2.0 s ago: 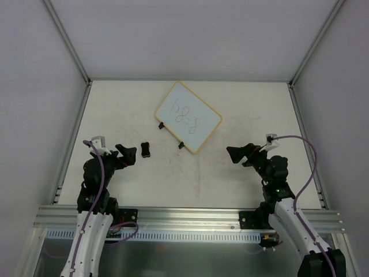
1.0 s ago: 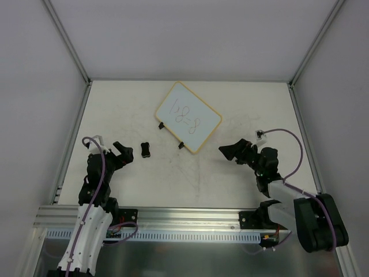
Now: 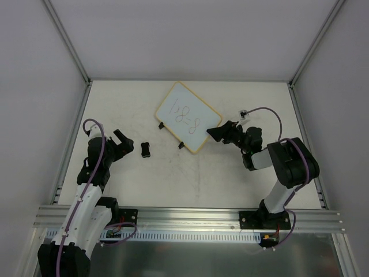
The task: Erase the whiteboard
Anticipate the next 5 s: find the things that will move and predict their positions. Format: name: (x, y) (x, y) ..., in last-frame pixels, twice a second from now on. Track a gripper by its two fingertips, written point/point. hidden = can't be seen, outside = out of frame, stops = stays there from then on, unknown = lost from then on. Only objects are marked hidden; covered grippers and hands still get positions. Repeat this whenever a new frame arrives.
black eraser: (145, 150) (145, 150) (145, 150) (145, 150) (145, 150) (145, 150) (145, 150) (146, 150) (145, 150) (148, 139) (154, 121)
left gripper: (133, 141)/(133, 150) (138, 141)/(136, 147) (149, 141)/(140, 148) (155, 143)/(140, 148) (156, 146)/(139, 150) (153, 147)/(140, 151) (152, 148)/(141, 151) (151, 148)/(142, 151) (151, 148)/(141, 151) (153, 138)/(144, 141) (158, 121)/(149, 123)
right gripper: (206, 130)/(217, 141) (206, 129)/(215, 138) (204, 129)/(209, 134) stops

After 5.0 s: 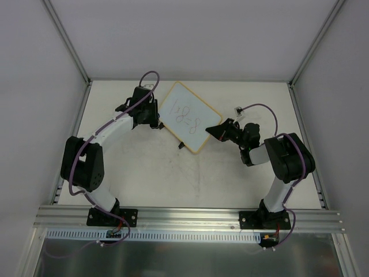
black eraser: (154, 121) (164, 114) (165, 111) (167, 112) (168, 112) (173, 114) (183, 123) (193, 130) (197, 133) (188, 126) (177, 121)
left gripper: (158, 121)/(149, 123) (167, 110)/(161, 118) (167, 108)/(161, 117) (168, 108)/(163, 118) (169, 109)/(163, 118) (175, 111)/(169, 120) (185, 120)/(179, 130) (195, 127)/(188, 137) (199, 129)/(193, 139) (190, 123)/(184, 133) (179, 118)/(174, 128)

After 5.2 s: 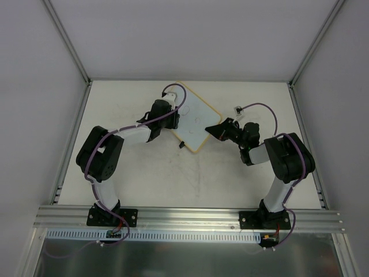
black eraser: (175, 121) (186, 125) (192, 128) (201, 134) (183, 125) (165, 113) (164, 112) (175, 117) (181, 119) (175, 114) (168, 101)
left gripper: (178, 118)/(172, 128) (188, 122)/(183, 132) (194, 125)/(189, 136) (202, 131)/(195, 142) (185, 121)/(178, 130) (167, 109)/(161, 117) (167, 108)/(160, 115) (177, 113)/(170, 120) (182, 115)/(176, 123) (177, 109)/(170, 116) (171, 98)/(165, 105)

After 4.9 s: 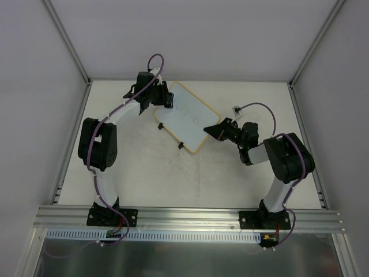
black eraser: (169, 100) (167, 104) (169, 107) (180, 112) (190, 117) (206, 127) (203, 126) (180, 118) (180, 118) (184, 119) (190, 117)
left gripper: (171, 97)/(165, 104) (169, 100)/(163, 108) (172, 104)/(166, 112) (182, 109)/(177, 118) (192, 113)/(186, 122) (208, 123)/(201, 132) (205, 122)/(198, 131) (182, 114)/(175, 122) (182, 114)/(175, 123) (186, 115)/(180, 124) (192, 114)/(185, 122)

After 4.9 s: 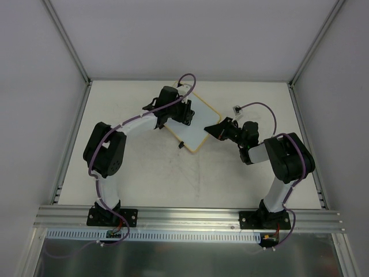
black eraser: (189, 118) (193, 116) (184, 106) (168, 101) (163, 99) (170, 99) (178, 101) (187, 113) (152, 115) (140, 141) (139, 144)
left gripper: (191, 114)/(184, 122) (195, 113)/(188, 120) (186, 102)/(179, 110) (171, 97)/(164, 104) (165, 95)/(159, 103) (172, 95)/(167, 104) (181, 98)/(175, 107) (189, 109)/(183, 118) (154, 112)/(148, 120) (143, 139)/(135, 143) (146, 140)/(130, 147)

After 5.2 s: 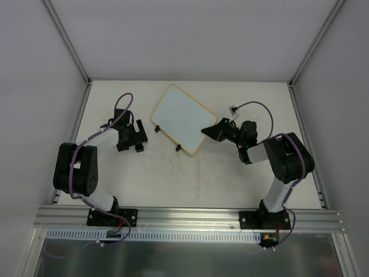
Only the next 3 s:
left gripper: (148, 140)/(129, 149) (143, 139)/(128, 146) (138, 142)/(127, 148) (133, 142)/(124, 150) (132, 143)/(132, 152) (135, 147)/(135, 157) (135, 148)/(135, 158)
right gripper: (201, 130)/(205, 134) (199, 130)/(212, 139) (200, 129)/(214, 140) (212, 130)/(224, 143) (229, 139)/(236, 157) (233, 154)/(237, 170) (232, 156)/(237, 171)

